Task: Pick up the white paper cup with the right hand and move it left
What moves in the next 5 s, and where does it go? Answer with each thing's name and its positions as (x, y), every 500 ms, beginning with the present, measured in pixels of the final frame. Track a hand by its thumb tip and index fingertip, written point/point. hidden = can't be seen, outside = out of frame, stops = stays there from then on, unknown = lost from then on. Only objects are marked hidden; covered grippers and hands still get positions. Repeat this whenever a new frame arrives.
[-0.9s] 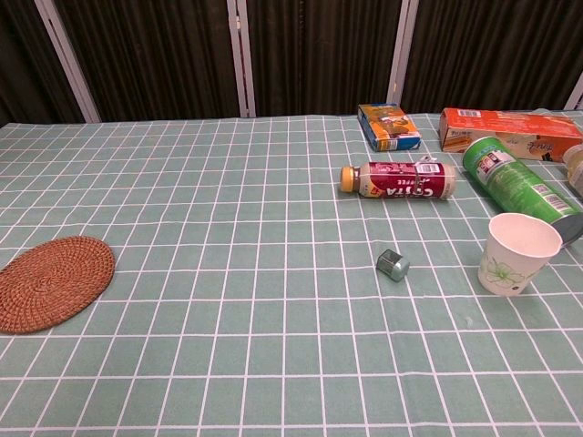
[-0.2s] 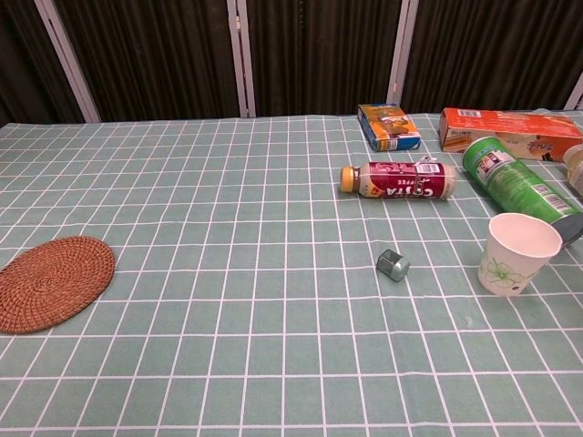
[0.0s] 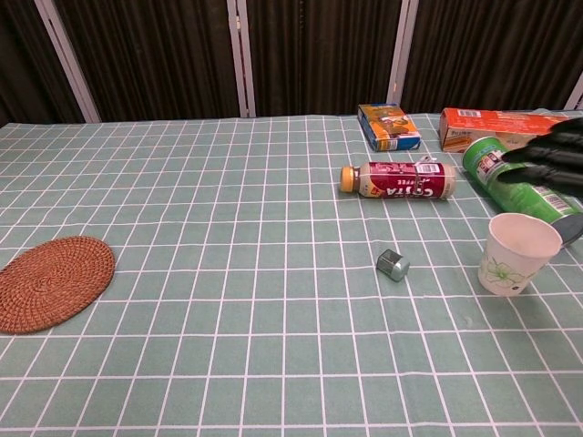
white paper cup with flower print: (516, 254) (516, 254) (516, 255) (532, 256) (514, 253) (481, 261) (474, 283) (468, 282) stops
right robot hand: (581, 239)/(497, 178) (526, 291)/(404, 244) (541, 279)/(455, 251) (537, 276)/(482, 256) (523, 277)/(465, 241) (483, 288)/(435, 244) (488, 314)/(431, 259) (527, 333)/(424, 246) (515, 327)/(392, 278) (495, 310)/(386, 283) (479, 300)/(402, 283)

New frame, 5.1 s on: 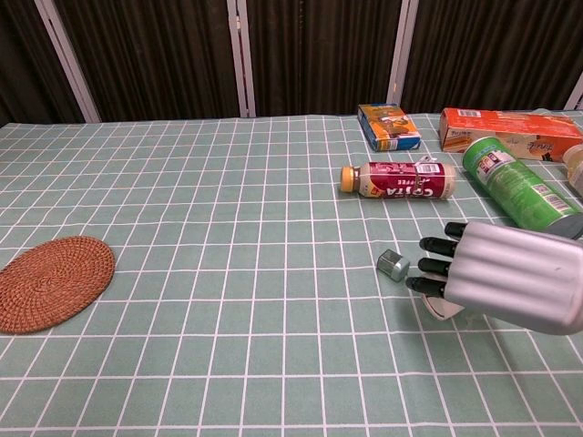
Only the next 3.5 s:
white paper cup with flower print: (466, 279) (421, 210) (386, 195) (377, 207) (380, 218) (387, 231) (408, 257) (408, 257)
right robot hand: (475, 299)/(406, 283) (418, 226)/(380, 187) (377, 207)/(357, 161) (366, 219)/(350, 175) (371, 231)/(355, 185) (380, 248)/(358, 188) (386, 264)/(369, 211) (475, 214)/(444, 87)

